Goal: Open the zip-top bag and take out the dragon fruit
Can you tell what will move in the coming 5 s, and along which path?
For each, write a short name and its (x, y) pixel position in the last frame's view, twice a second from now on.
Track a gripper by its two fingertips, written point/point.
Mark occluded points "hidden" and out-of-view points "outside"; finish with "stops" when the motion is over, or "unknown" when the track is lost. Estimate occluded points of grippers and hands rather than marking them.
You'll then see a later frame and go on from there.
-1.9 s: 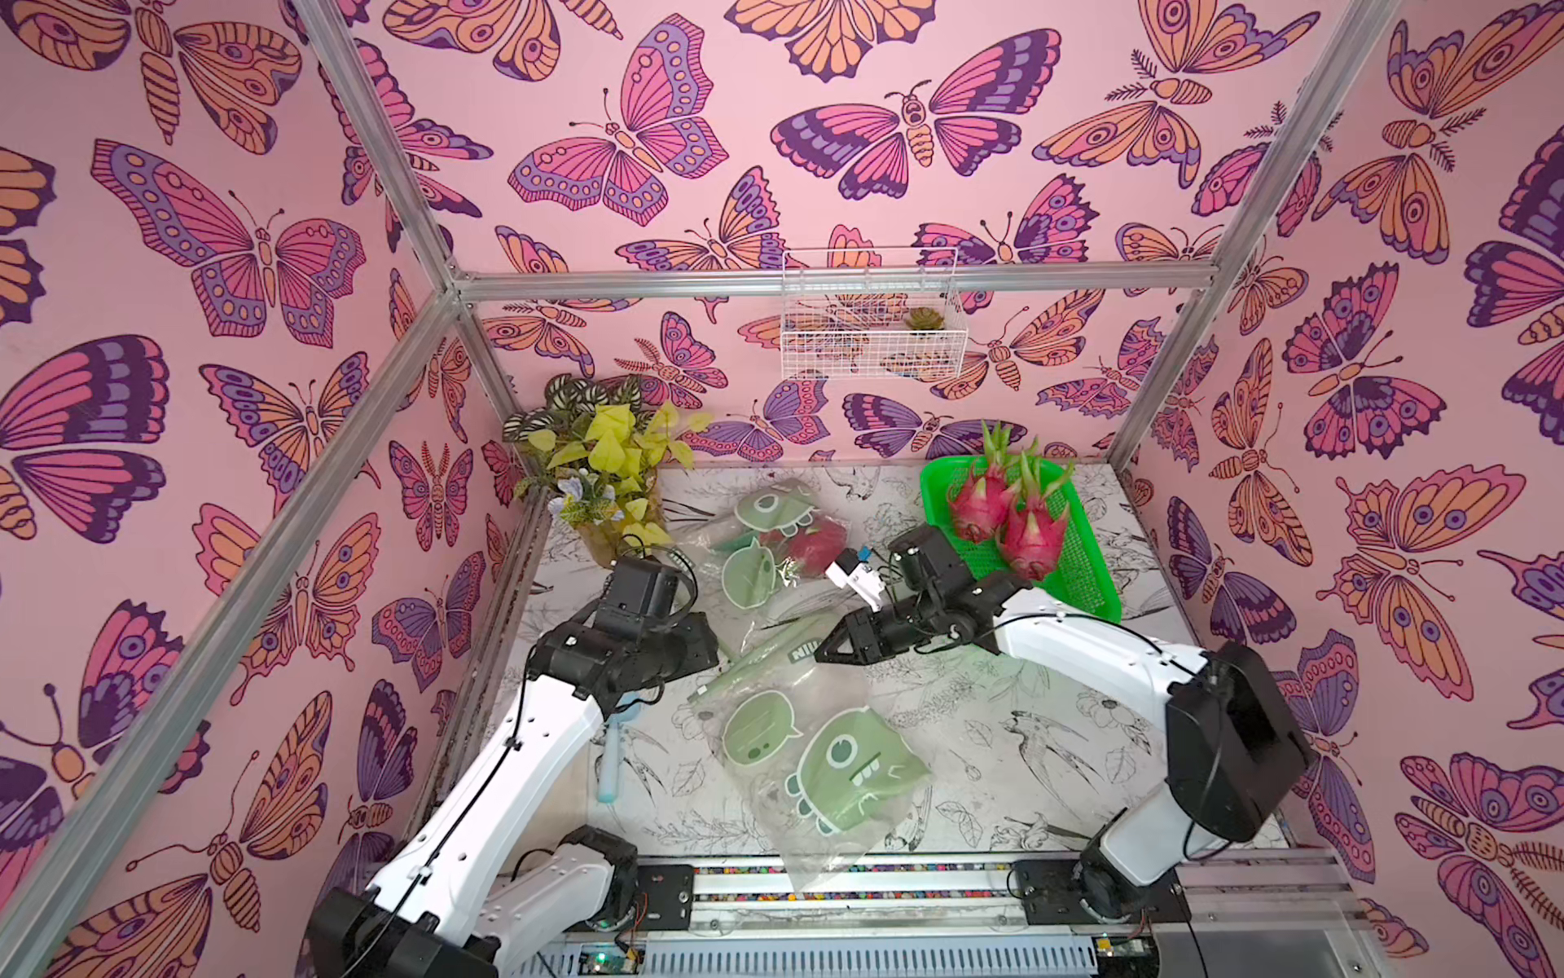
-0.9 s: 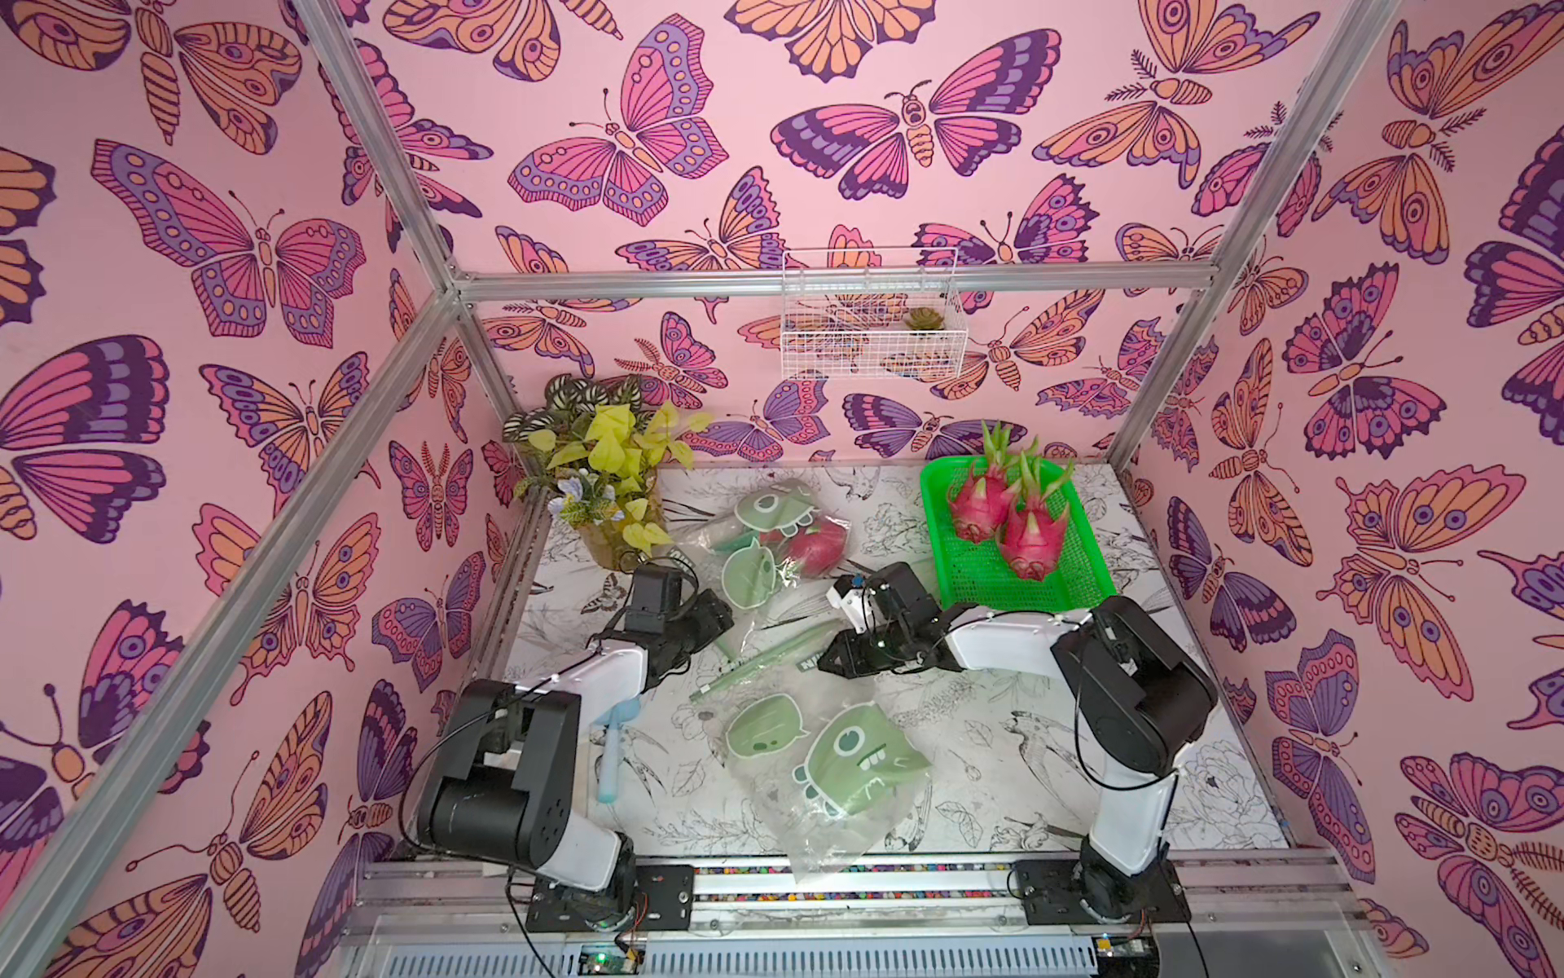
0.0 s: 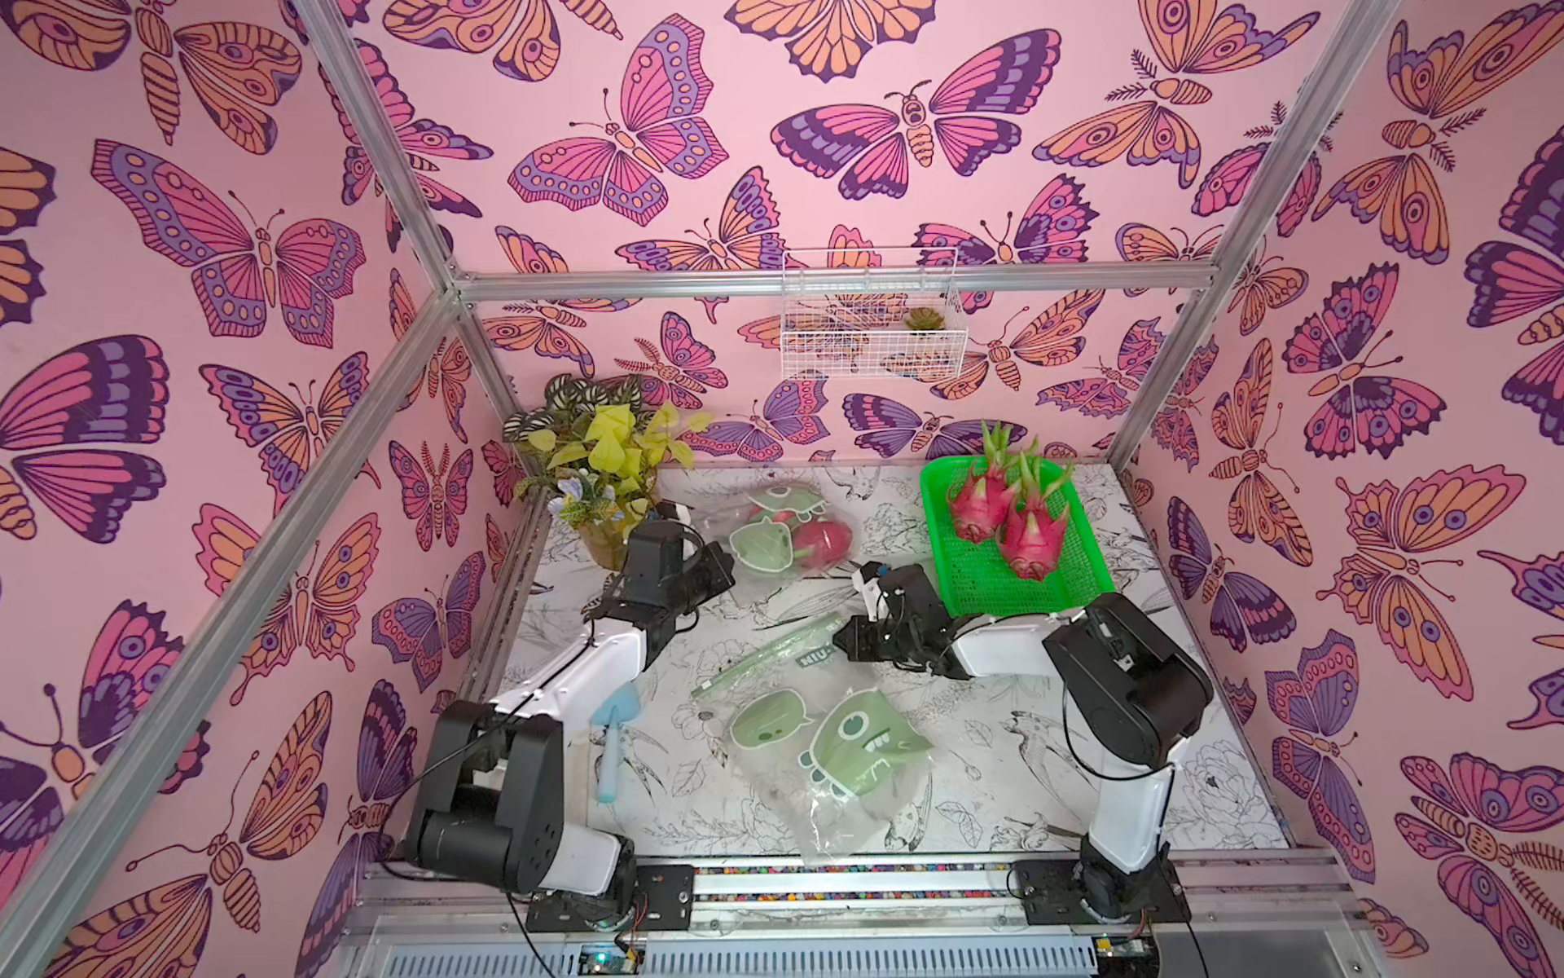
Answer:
clear zip-top bag with green cartoon print: (772, 531) (736, 563) (775, 529) (746, 565) (743, 567) (752, 555) (752, 552) (732, 573) (738, 558) (736, 569) (729, 577)
clear zip-top bag with green cartoon print: (811, 736) (813, 742) (806, 747) (798, 758) (795, 761) (793, 762) (792, 766) (791, 782) stops
pink dragon fruit: (816, 538) (763, 601) (802, 557) (775, 605) (767, 608) (770, 592) (770, 590) (770, 619) (769, 597) (769, 609) (762, 619)
robot's left gripper: (731, 559)/(732, 558) (742, 472)/(743, 472) (742, 472)/(744, 472) (742, 467)/(743, 466) (735, 465)/(736, 465) (723, 469)/(724, 469) (719, 468)/(720, 467) (716, 468)/(717, 468) (711, 468)/(713, 468) (707, 474)/(708, 473) (704, 479)/(705, 479)
robot's right gripper: (833, 640)/(837, 640) (837, 629)/(862, 627) (841, 688)/(870, 686) (835, 699)/(864, 699) (800, 648)/(838, 645) (790, 638)/(829, 632) (787, 651)/(828, 639) (809, 653)/(823, 648) (815, 660)/(845, 654) (833, 723)/(880, 715) (830, 760)/(876, 758)

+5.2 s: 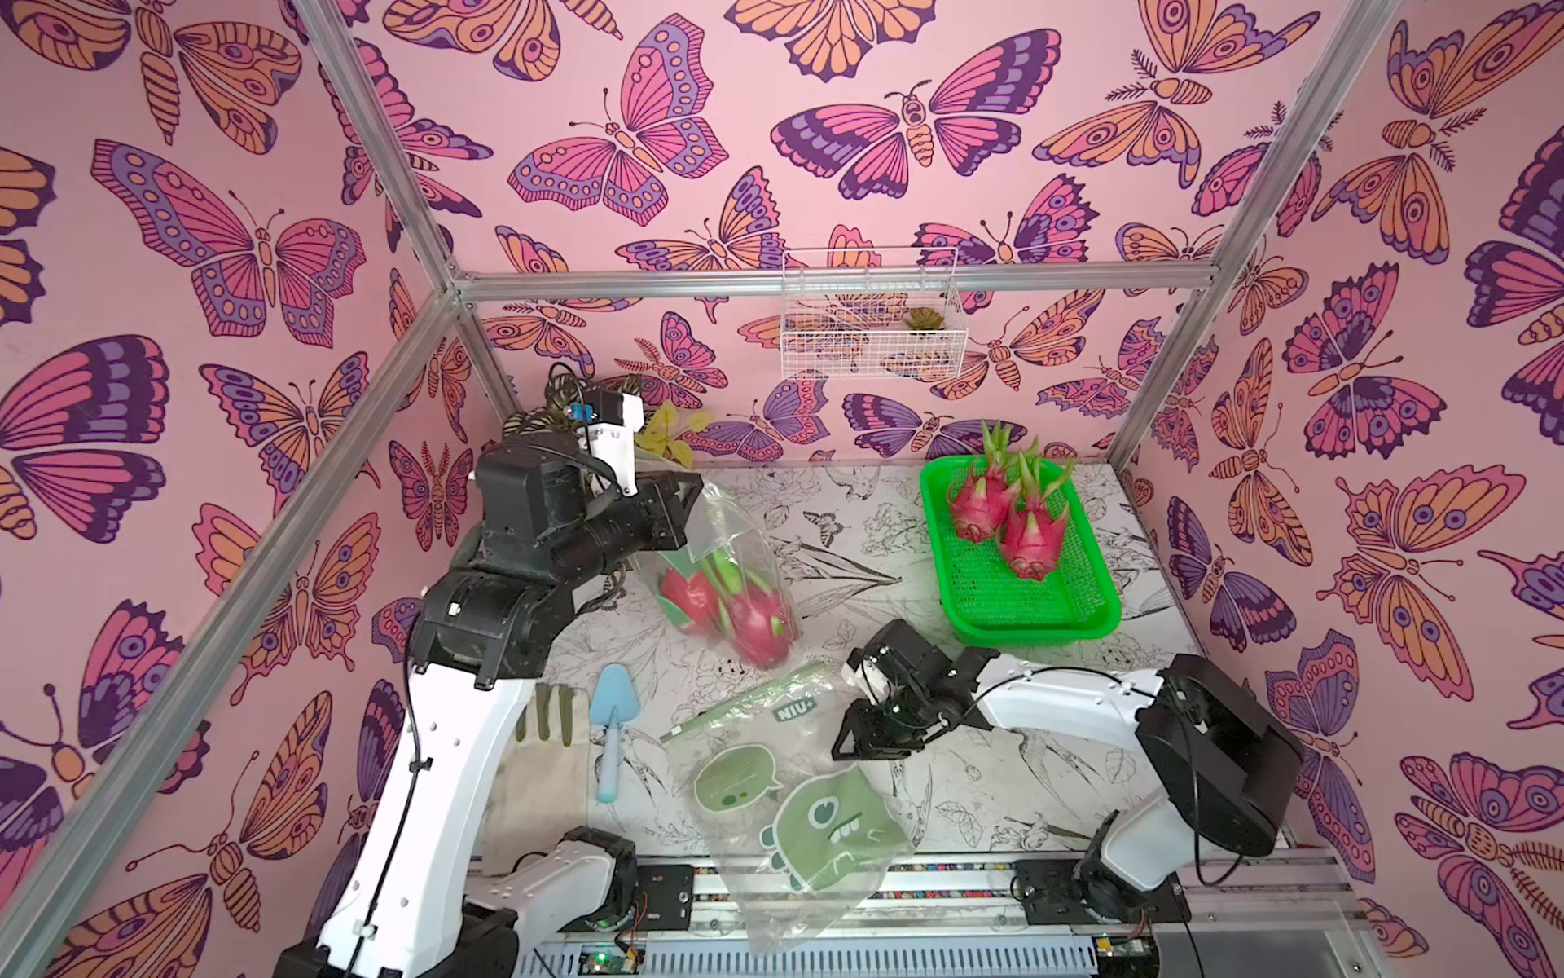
clear zip-top bag with green cartoon print: (726, 579) (736, 570) (728, 587) (757, 599) (778, 642) (799, 629) (819, 613) (842, 598) (869, 595) stops
clear zip-top bag with green cartoon print: (787, 790) (789, 716) (765, 523) stops
pink dragon fruit: (758, 621) (767, 604) (760, 631) (786, 631) (806, 676) (834, 666) (866, 649) (899, 635) (926, 634) stops
robot's left gripper: (700, 479)/(702, 479) (697, 480)/(698, 480) (702, 488)/(703, 488) (726, 528)/(728, 527) (759, 569)/(760, 568) (778, 563)/(779, 562) (746, 545)/(785, 538) (711, 552)/(749, 563) (751, 566)/(783, 584) (780, 536)/(797, 557) (790, 550)/(790, 551)
robot's right gripper: (834, 756)/(853, 757) (834, 672)/(834, 672) (811, 483)/(840, 492) (853, 499)/(880, 486) (814, 650)/(833, 587) (799, 611)/(819, 560) (821, 571)/(821, 571) (889, 546)/(889, 545) (911, 548)/(911, 548) (912, 553)/(913, 552) (914, 552)/(926, 532)

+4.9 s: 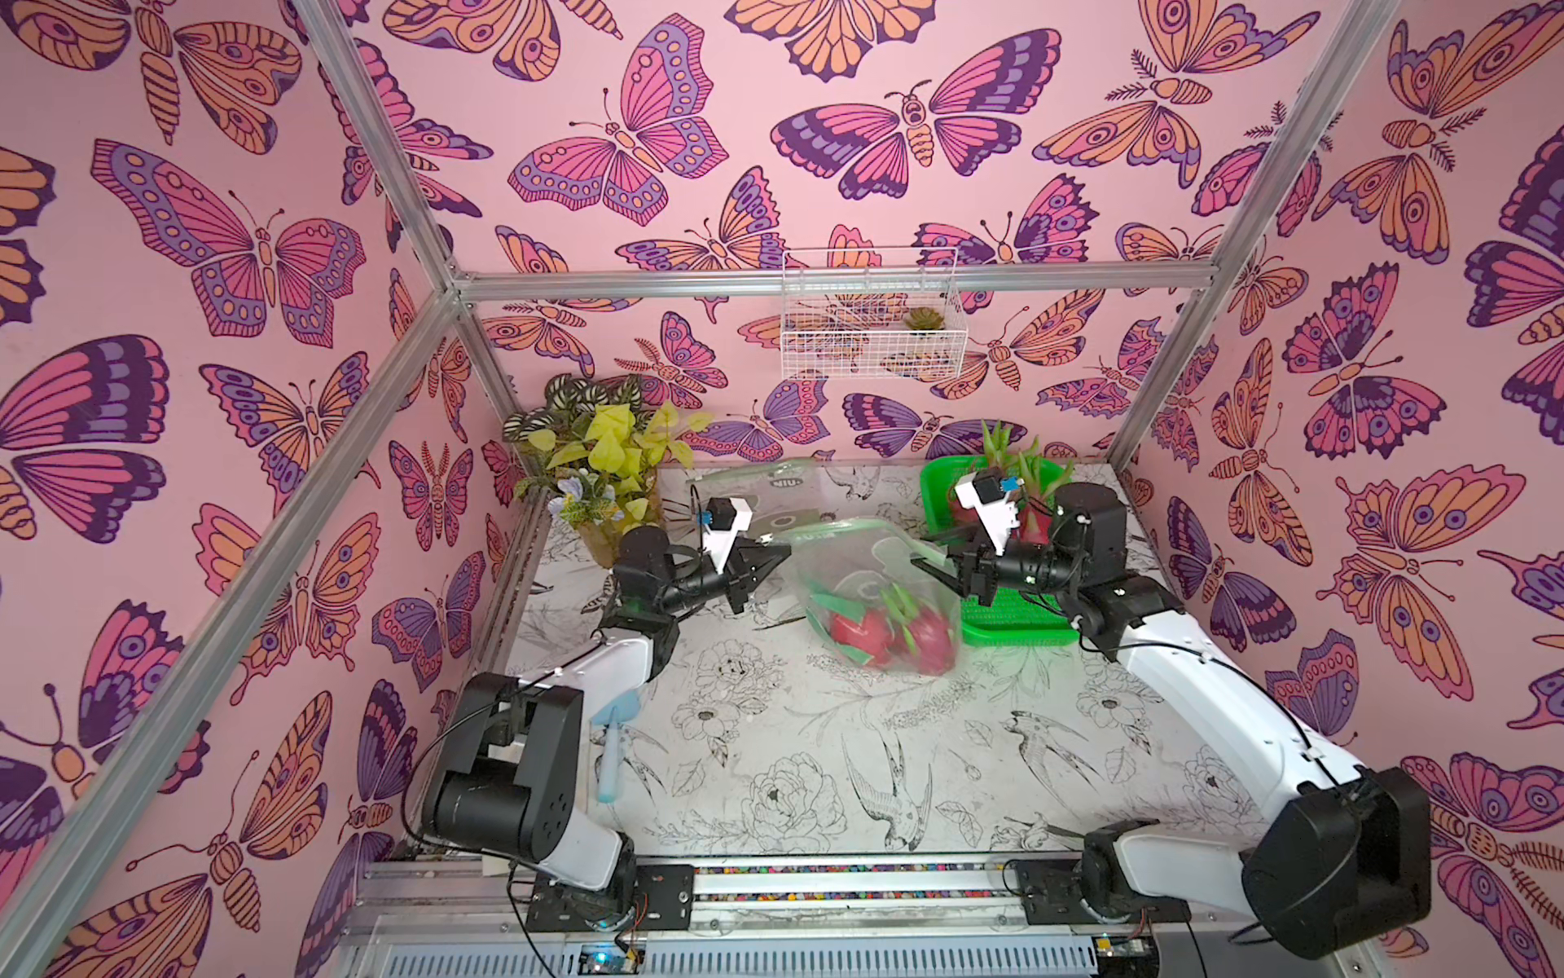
clear zip-top bag with green cartoon print: (872, 594) (857, 602) (841, 610) (838, 611) (850, 621) (856, 623) stops
pink dragon fruit: (924, 636) (899, 637) (875, 638) (872, 638) (884, 642) stops
robot's left gripper: (791, 549)/(791, 550) (787, 543)/(787, 543) (804, 560)/(805, 561) (807, 566)/(809, 568) (797, 564)/(803, 577) (805, 576)/(807, 582) stops
robot's right gripper: (912, 557)/(921, 542) (925, 528)/(949, 479) (835, 588)/(848, 528) (832, 553)/(833, 551) (839, 568)/(839, 566) (843, 569)/(843, 568) (826, 574)/(829, 537) (798, 586)/(795, 556) (799, 572)/(798, 568) stops

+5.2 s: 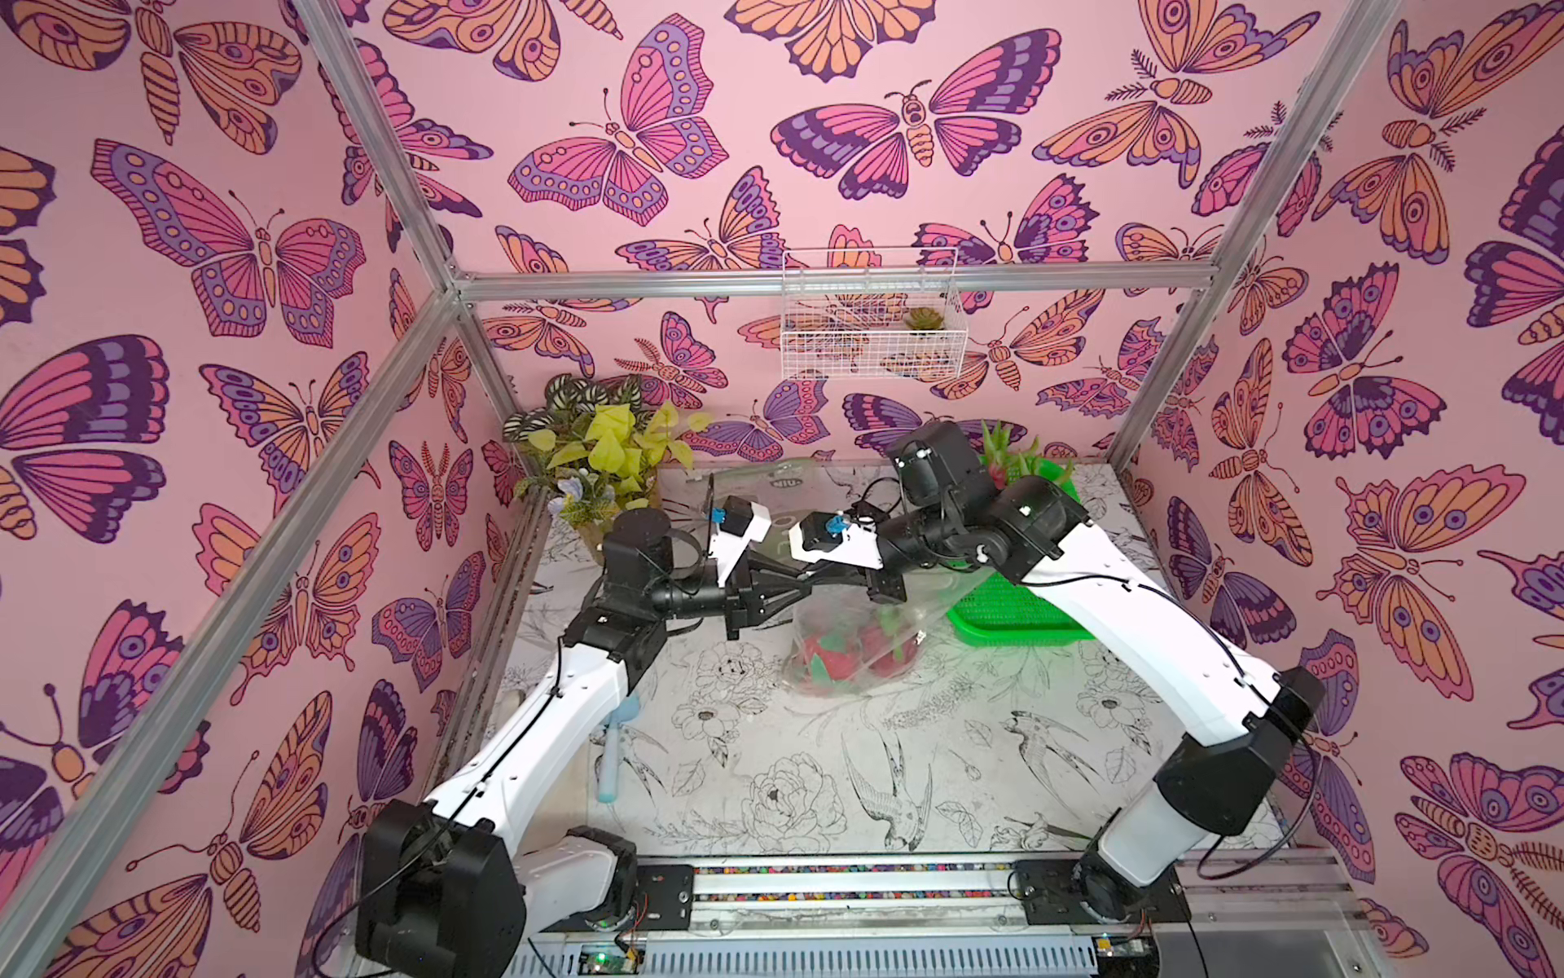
clear zip-top bag with green cartoon print: (868, 623) (866, 624) (858, 626) (839, 624) (827, 623) (829, 620) (831, 616) (857, 634) stops
pink dragon fruit: (889, 645) (889, 645) (885, 645) (867, 650) (854, 653) (850, 652) (850, 650) (860, 637) stops
robot's left gripper: (809, 580)/(811, 589) (812, 582)/(812, 583) (803, 582)/(803, 582) (785, 572)/(785, 573) (764, 565)/(765, 565) (756, 560)/(756, 561) (753, 558)/(755, 562) (756, 501)/(774, 526) (819, 559)/(863, 569) (828, 587)/(891, 602) (843, 599)/(844, 599)
robot's right gripper: (806, 581)/(805, 575) (810, 576)/(809, 570) (821, 573)/(821, 567) (863, 563)/(863, 558) (909, 555)/(910, 550) (936, 548)/(937, 543) (942, 545)/(943, 541) (926, 547)/(926, 542) (913, 540)/(913, 535) stops

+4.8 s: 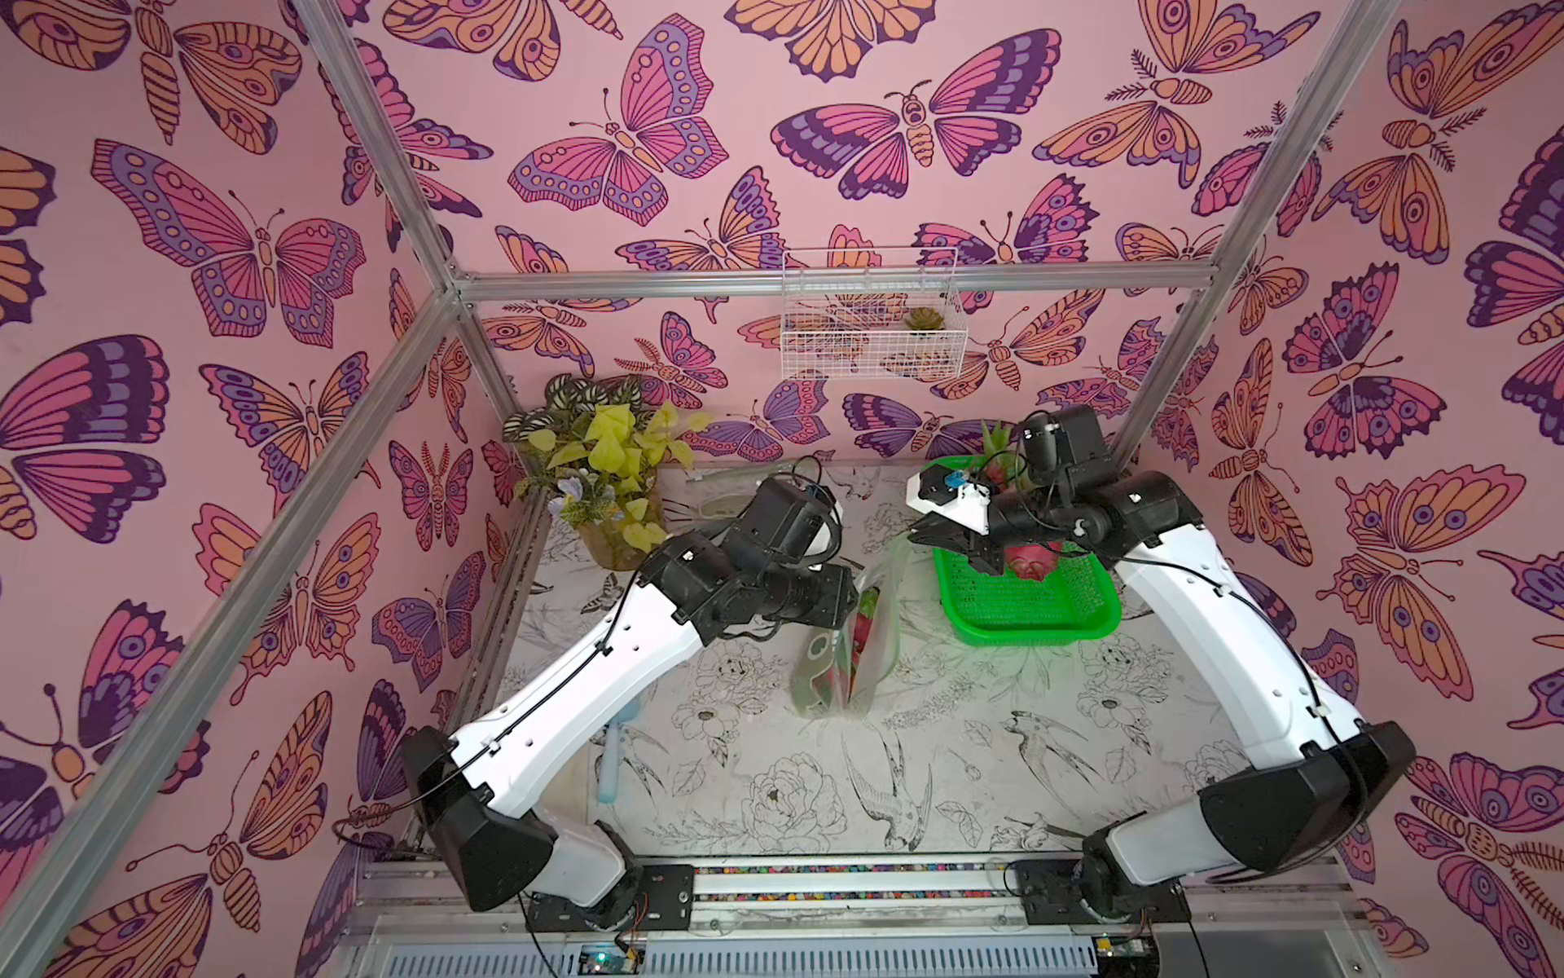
clear zip-top bag with green cartoon print: (850, 631) (858, 628) (858, 634) (847, 637) (834, 639) (824, 641) stops
pink dragon fruit: (855, 633) (860, 636) (856, 642) (846, 642) (833, 641) (824, 641) stops
robot's left gripper: (828, 596)/(857, 601) (865, 598)/(866, 598) (890, 589)/(891, 589) (882, 581)/(883, 580) (838, 571)/(839, 571) (831, 573)/(832, 573) (832, 575)/(834, 575) (825, 589)/(826, 589) (815, 581)/(816, 581) (802, 575)/(803, 575) (792, 572)/(793, 572)
robot's right gripper: (910, 537)/(911, 532) (918, 531)/(930, 504) (934, 528)/(970, 519) (901, 553)/(926, 569) (855, 546)/(871, 553) (842, 567)/(861, 572) (862, 598)/(890, 596) (837, 598)/(863, 597) (819, 588)/(839, 590) (803, 585)/(822, 587) (789, 582)/(805, 584)

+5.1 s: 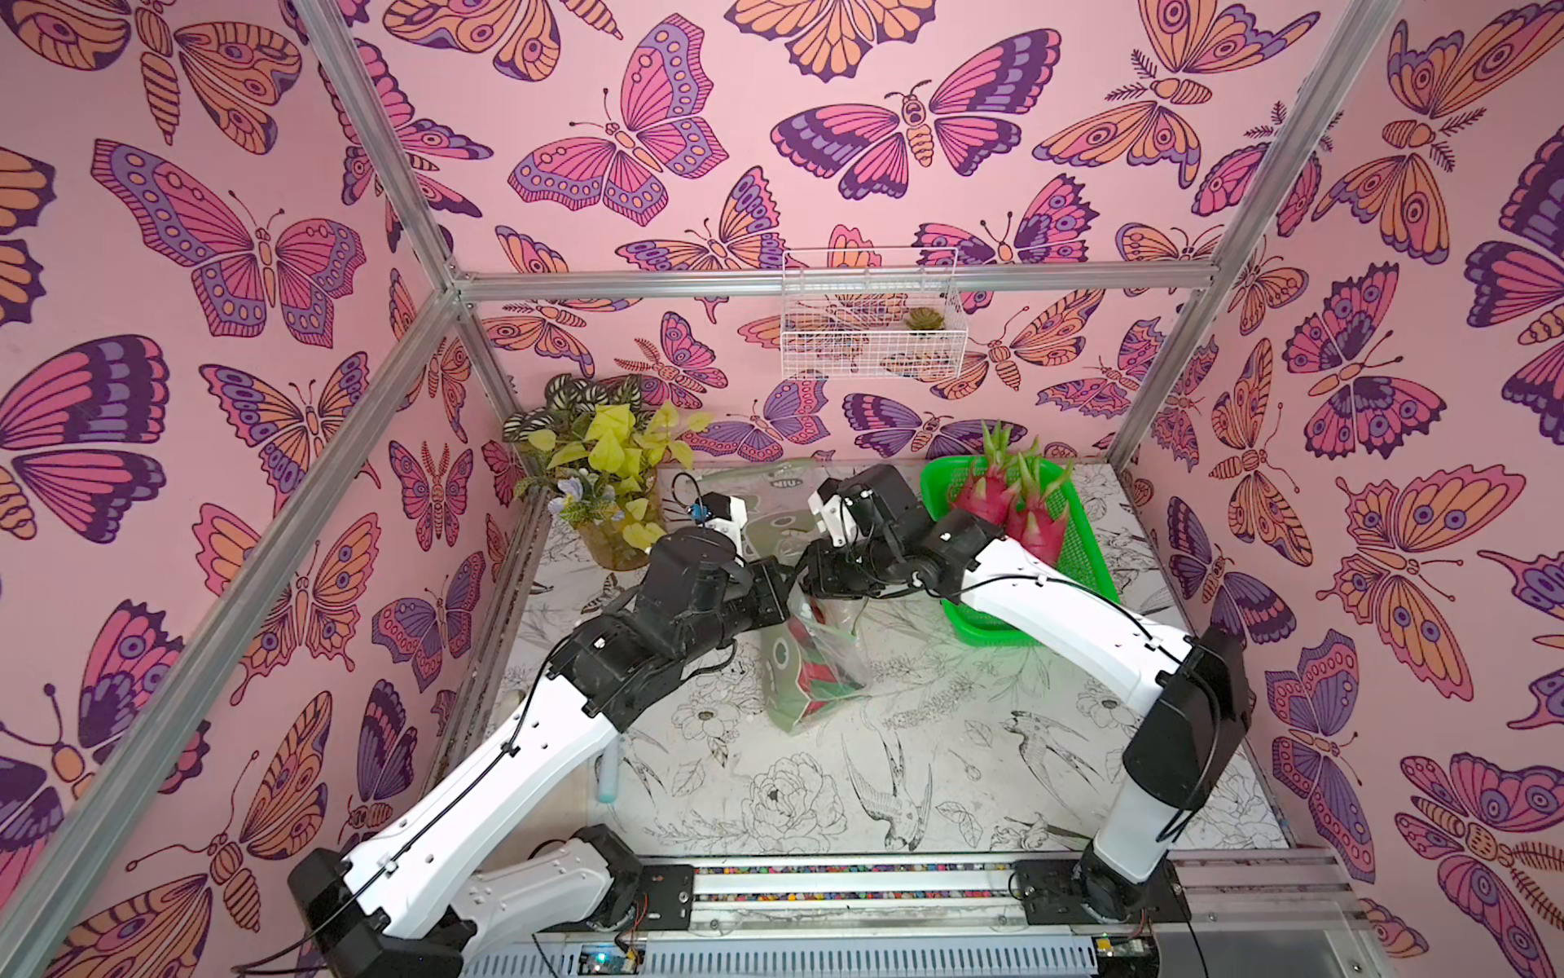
pink dragon fruit: (816, 650) (814, 648) (812, 646) (811, 586) (816, 562) (841, 528) (1061, 494) (1024, 553) (989, 575) (981, 559) (976, 557)
robot's right gripper: (787, 582)/(803, 583) (790, 588)/(809, 588) (802, 587)/(803, 587) (799, 542)/(800, 542) (818, 498)/(819, 498) (899, 442)/(901, 442) (1045, 438)/(1046, 438) (1024, 516)/(1025, 516) (1003, 535)/(1005, 535) (981, 495)/(990, 497) (979, 465)/(1011, 474)

